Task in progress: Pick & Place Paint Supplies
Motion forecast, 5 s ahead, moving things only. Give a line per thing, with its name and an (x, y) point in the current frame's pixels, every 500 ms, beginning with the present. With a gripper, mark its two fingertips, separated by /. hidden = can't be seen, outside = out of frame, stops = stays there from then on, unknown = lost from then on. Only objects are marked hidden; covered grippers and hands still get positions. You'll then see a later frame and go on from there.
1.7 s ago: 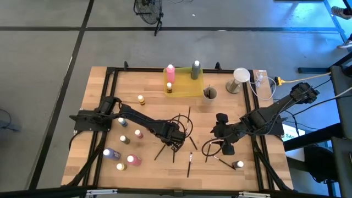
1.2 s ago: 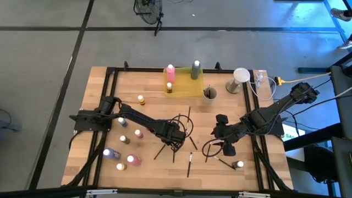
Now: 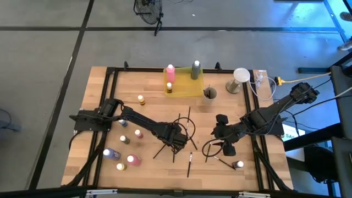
black paintbrush: (161, 149) (161, 148) (162, 146) (164, 144) (166, 142) (168, 139) hidden hidden hidden hidden hidden
robot's left gripper: (170, 140)/(170, 140) (171, 137)/(171, 137) (171, 138)/(171, 138) (171, 138)/(171, 138) (174, 134)/(174, 134) (175, 131)/(175, 132) (180, 130)/(180, 130) (182, 129)/(182, 129) stops
robot's right gripper: (213, 145)/(211, 135) (213, 145)/(211, 135) (207, 140)/(208, 130) (203, 143)/(203, 134) (199, 144)/(199, 136) (194, 140)/(195, 131) (186, 141)/(188, 133) (184, 135)/(186, 128) (179, 138)/(181, 131) (175, 138)/(177, 131) (176, 135)/(177, 131)

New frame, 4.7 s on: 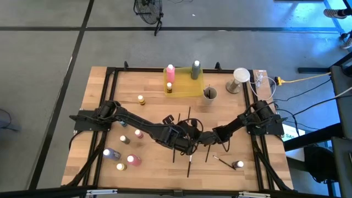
black paintbrush: hidden hidden hidden hidden hidden hidden (196, 128) (216, 107) (218, 95) (211, 90) (209, 91)
robot's left gripper: (183, 128)/(183, 128) (183, 128)/(183, 128) (183, 129)/(183, 129) (183, 129)/(183, 129) (183, 126)/(184, 128) (189, 125)/(190, 130) (169, 119)/(170, 123) (157, 109)/(158, 114) (146, 104)/(145, 109) (140, 98)/(139, 103) (139, 97)/(138, 102)
robot's right gripper: (176, 137)/(177, 131) (176, 135)/(177, 131) (175, 134)/(176, 132) (176, 134)/(176, 133) (176, 134)/(176, 134) (181, 133)/(181, 132) (195, 128)/(195, 127) (216, 106)/(216, 106) (219, 94)/(219, 94) (213, 89)/(214, 88) (212, 93)/(213, 92)

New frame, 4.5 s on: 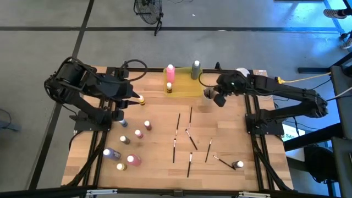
robot's left gripper: (140, 98)/(139, 103) (139, 97)/(138, 102) (138, 96)/(138, 101) (139, 96)/(138, 101) (139, 91)/(139, 96) (143, 93)/(144, 98) (145, 100)/(145, 105) (144, 105)/(144, 114) (146, 119)/(144, 127) (139, 105)/(140, 113) (134, 99)/(136, 106)
robot's right gripper: (213, 89)/(214, 88) (212, 93)/(213, 92) (211, 94)/(212, 93) (210, 95)/(213, 91) (210, 95)/(212, 89) (211, 112)/(211, 106) (210, 111)/(210, 105) (209, 114)/(209, 104) (209, 117)/(208, 106) (221, 121)/(221, 109) (232, 129)/(228, 116)

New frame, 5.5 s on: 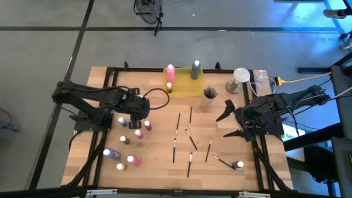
robot's left gripper: (142, 106)/(142, 114) (139, 93)/(141, 100) (137, 97)/(141, 102) (139, 97)/(143, 101) (140, 96)/(144, 100) (142, 95)/(145, 100) (142, 93)/(147, 99) (140, 92)/(146, 99) (138, 94)/(145, 100) (138, 96)/(145, 101) (139, 97)/(146, 102)
robot's right gripper: (223, 137)/(216, 122) (218, 138)/(212, 123) stops

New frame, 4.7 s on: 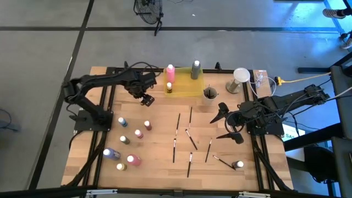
small yellow paint bottle: (141, 100) (141, 100) (141, 100) (142, 99) (146, 101) (152, 103) (157, 105) (178, 114) (179, 116) (181, 117) (183, 118)
robot's left gripper: (139, 97)/(145, 102) (139, 97)/(145, 102) (138, 98)/(143, 102) (140, 97)/(145, 100) (140, 97)/(143, 99) (141, 95)/(144, 98) (156, 100)/(158, 104) (175, 111)/(176, 116) (181, 115)/(182, 119) stops
robot's right gripper: (216, 138)/(210, 124) (216, 138)/(210, 124) (216, 138)/(210, 124) (216, 138)/(210, 124) (216, 138)/(210, 124) (214, 139)/(209, 124) (187, 129)/(188, 114) (178, 123)/(181, 108) (181, 125)/(183, 111) (182, 123)/(184, 115) (183, 122)/(183, 118)

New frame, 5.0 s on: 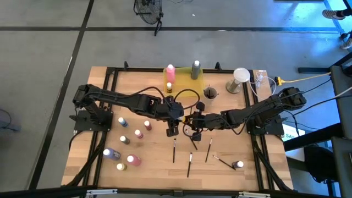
small yellow paint bottle: (183, 118) (188, 120) (193, 121) (199, 123) (197, 124) (196, 124) stops
robot's left gripper: (181, 115)/(182, 120) (184, 110)/(184, 117) (173, 108)/(173, 114) (168, 107)/(168, 113) (175, 114)/(174, 120) (179, 122)/(176, 129) (181, 116)/(179, 124) (181, 109)/(180, 119) (181, 112)/(180, 124) (183, 114)/(181, 127) (192, 115)/(190, 127)
robot's right gripper: (183, 122)/(183, 118) (186, 119)/(187, 115) (189, 124)/(190, 120) (197, 126)/(197, 121) (195, 127)/(195, 122) (194, 128)/(194, 123) stops

